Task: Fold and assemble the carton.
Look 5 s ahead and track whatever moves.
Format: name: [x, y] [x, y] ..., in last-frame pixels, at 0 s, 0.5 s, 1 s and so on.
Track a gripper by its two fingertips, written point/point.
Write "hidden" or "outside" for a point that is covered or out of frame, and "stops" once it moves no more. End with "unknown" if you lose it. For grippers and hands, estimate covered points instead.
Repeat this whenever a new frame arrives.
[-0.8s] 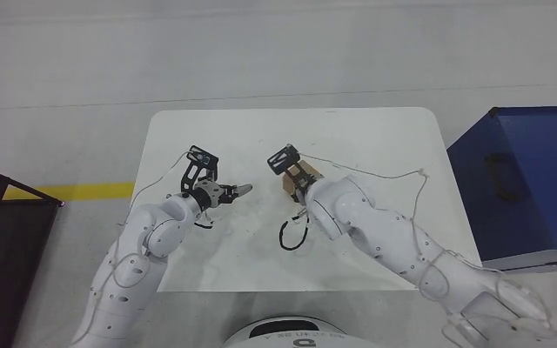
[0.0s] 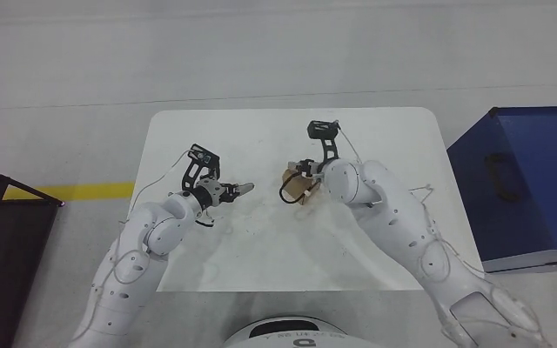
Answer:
small brown cardboard carton: [298, 184] [287, 188] [275, 192] stops
robot's left gripper: [217, 165]/[255, 187] [205, 168]/[244, 187] [217, 165]/[254, 187] [227, 163]/[262, 185] [222, 166]/[258, 186] [231, 161]/[266, 184] [227, 163]/[262, 186] [222, 161]/[258, 184] [234, 160]/[269, 185] [218, 158]/[249, 170] [221, 169]/[242, 175]
robot's right gripper: [285, 165]/[329, 167] [268, 200]/[288, 200] [283, 186]/[304, 193] [278, 190]/[293, 196] [276, 185]/[291, 192] [277, 187]/[290, 193] [279, 188]/[289, 192] [281, 187]/[290, 191] [282, 185]/[293, 189] [289, 175]/[289, 175] [274, 182]/[275, 182]

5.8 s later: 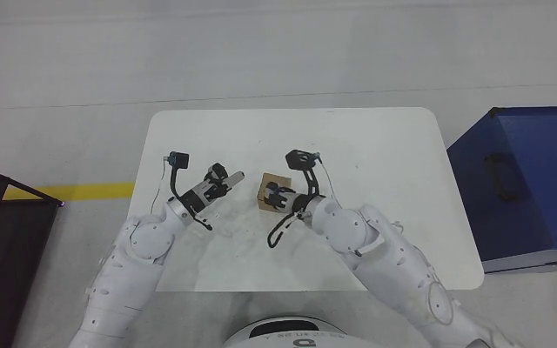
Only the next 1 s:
robot's right gripper: [262, 190]/[262, 190] [271, 206]/[272, 206] [272, 204]/[273, 205]

